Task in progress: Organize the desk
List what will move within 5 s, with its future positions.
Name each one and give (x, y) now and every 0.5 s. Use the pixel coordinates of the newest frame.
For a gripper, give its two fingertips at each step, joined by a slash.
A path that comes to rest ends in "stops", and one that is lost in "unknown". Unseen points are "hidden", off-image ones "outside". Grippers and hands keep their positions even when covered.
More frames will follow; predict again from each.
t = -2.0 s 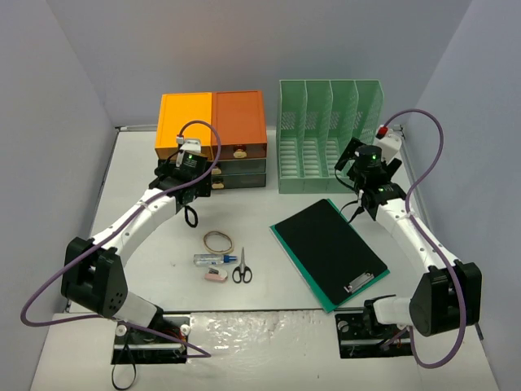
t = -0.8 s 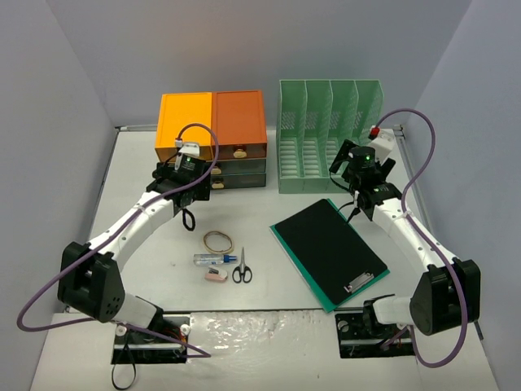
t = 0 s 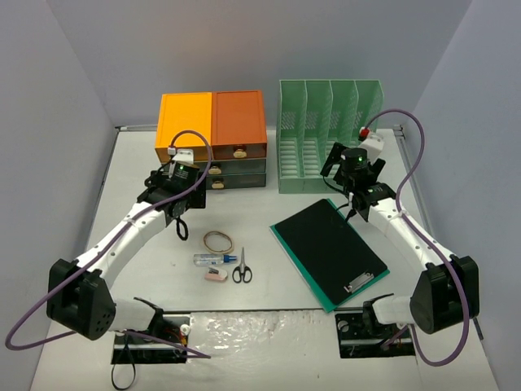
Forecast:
robot's left gripper: (162, 196)/(195, 196) (214, 211)/(244, 222) (246, 209)/(273, 223) (262, 218)/(287, 235) (267, 217)/(292, 234) (268, 217)/(293, 234) (268, 217)/(293, 234) (265, 212)/(291, 223) (274, 211)/(298, 219) (279, 215)/(301, 222) (280, 216)/(295, 221)
robot's right gripper: (330, 165)/(359, 175) (331, 196)/(357, 212) (347, 217)/(369, 240) (353, 238)/(374, 264) (350, 252)/(371, 278) (340, 264)/(359, 292) (337, 266)/(353, 295) (334, 264)/(349, 293) (333, 264)/(349, 293) (332, 260)/(348, 288) (330, 261)/(350, 286)

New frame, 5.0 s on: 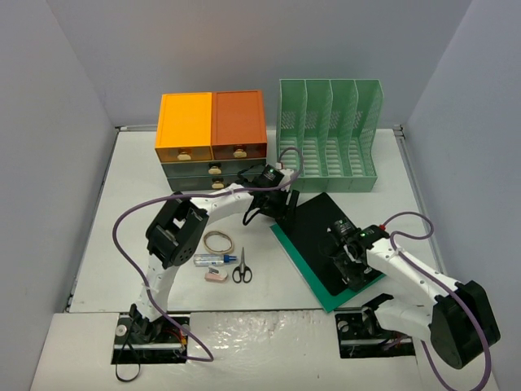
black clipboard: (329, 243) (328, 243) (327, 242) (327, 242) (326, 242) (313, 239) (296, 238) (287, 237) stops
robot's left gripper: (280, 216)/(295, 221) (280, 218)/(285, 219) (280, 213)/(283, 214) (282, 214)/(285, 216) (283, 212)/(285, 213) (274, 204)/(276, 205) (245, 213)/(248, 214) (229, 218)/(232, 218) (224, 225)/(227, 226) (247, 223)/(250, 225) (245, 235)/(249, 237)
robot's right gripper: (330, 261)/(350, 286) (329, 264)/(350, 288) (325, 264)/(348, 285) (319, 243)/(341, 267) (315, 232)/(337, 255) (313, 233)/(336, 256) (312, 237)/(335, 260) (310, 242)/(334, 263) (310, 243)/(335, 263) (310, 242)/(335, 263) (314, 243)/(337, 266)

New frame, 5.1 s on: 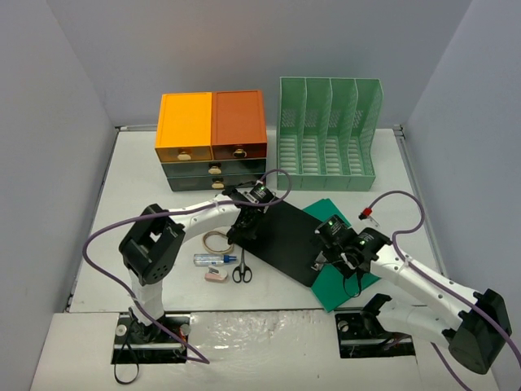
black clipboard: (287, 238) (285, 238) (285, 238) (285, 238) (285, 238) (283, 236) (283, 229) (294, 199) (304, 169) (312, 153) (315, 142)
robot's left gripper: (245, 234)/(249, 236) (247, 231)/(250, 233) (247, 232)/(249, 234) (245, 232)/(247, 234) (245, 234)/(247, 235) (244, 234)/(246, 236) (240, 229)/(247, 234) (233, 203)/(246, 211) (215, 203)/(230, 210) stops
robot's right gripper: (315, 242)/(338, 265) (314, 256)/(336, 279) (310, 247)/(328, 271) (310, 245)/(327, 269) (310, 242)/(324, 263) (314, 253)/(318, 258) (310, 245)/(314, 250) (315, 216)/(317, 218) (319, 175)/(323, 177) (316, 147)/(321, 148) (325, 127)/(330, 128)

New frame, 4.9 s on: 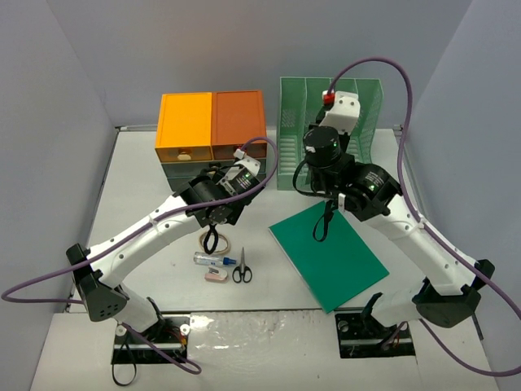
black clipboard: (316, 147) (313, 124) (317, 113) (319, 116) (318, 122) (317, 129) (315, 127) (311, 125) stops
robot's right gripper: (320, 135)/(325, 136) (318, 109)/(322, 109) (322, 102)/(326, 102) (323, 113)/(327, 113) (318, 122)/(322, 122) (316, 118)/(320, 118) (313, 113)/(316, 113) (308, 107)/(312, 107) (302, 106)/(324, 108) (299, 107)/(329, 108) (308, 106)/(340, 108)

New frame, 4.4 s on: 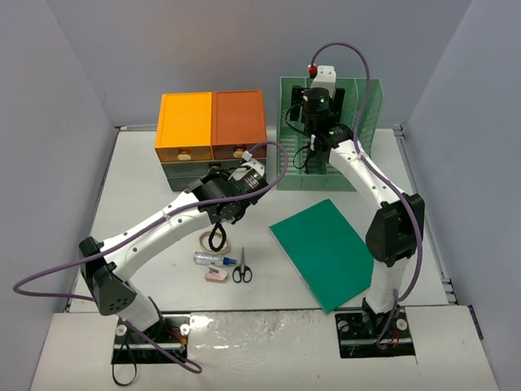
robot's left gripper: (212, 200)/(226, 208) (214, 200)/(228, 209) (211, 201)/(226, 209) (227, 220)/(242, 229) (246, 245)/(264, 252) (267, 252)/(283, 248) (277, 249)/(290, 243) (278, 254)/(291, 246) (276, 263)/(288, 255) (285, 261)/(297, 254) (295, 264)/(307, 258)
robot's right gripper: (300, 107)/(328, 109) (306, 107)/(338, 108) (316, 99)/(351, 107) (314, 179)/(345, 194) (300, 222)/(329, 237) (342, 208)/(367, 228) (351, 225)/(373, 246) (355, 221)/(374, 243) (354, 223)/(372, 245) (350, 223)/(368, 245) (347, 222)/(364, 245)

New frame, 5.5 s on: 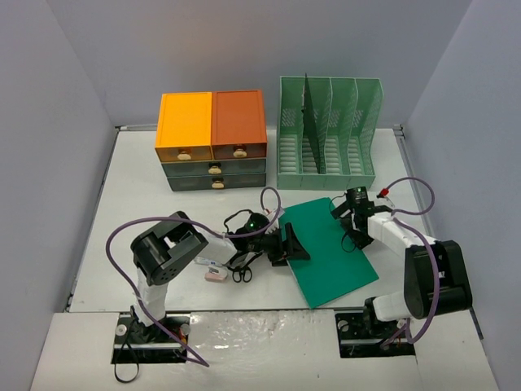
green folder: (324, 251) (320, 249) (307, 239) (297, 215) (317, 176) (345, 134) (352, 118) (348, 116) (344, 119) (340, 122) (343, 124)
robot's left gripper: (299, 262)/(311, 256) (299, 259)/(303, 257) (290, 262)/(295, 262) (281, 225)/(287, 227) (296, 212)/(302, 216) (321, 174)/(327, 177) (347, 158)/(353, 160) (334, 138)/(340, 139) (336, 140)/(342, 141) (333, 148)/(338, 149) (326, 163)/(343, 168)
robot's right gripper: (336, 220)/(354, 242) (333, 219)/(350, 241) (343, 196)/(360, 221) (372, 188)/(388, 217) (372, 215)/(391, 244) (372, 232)/(391, 261) (373, 246)/(395, 275) (369, 248)/(395, 275) (366, 245)/(392, 271) (364, 245)/(390, 270) (362, 242)/(388, 267)

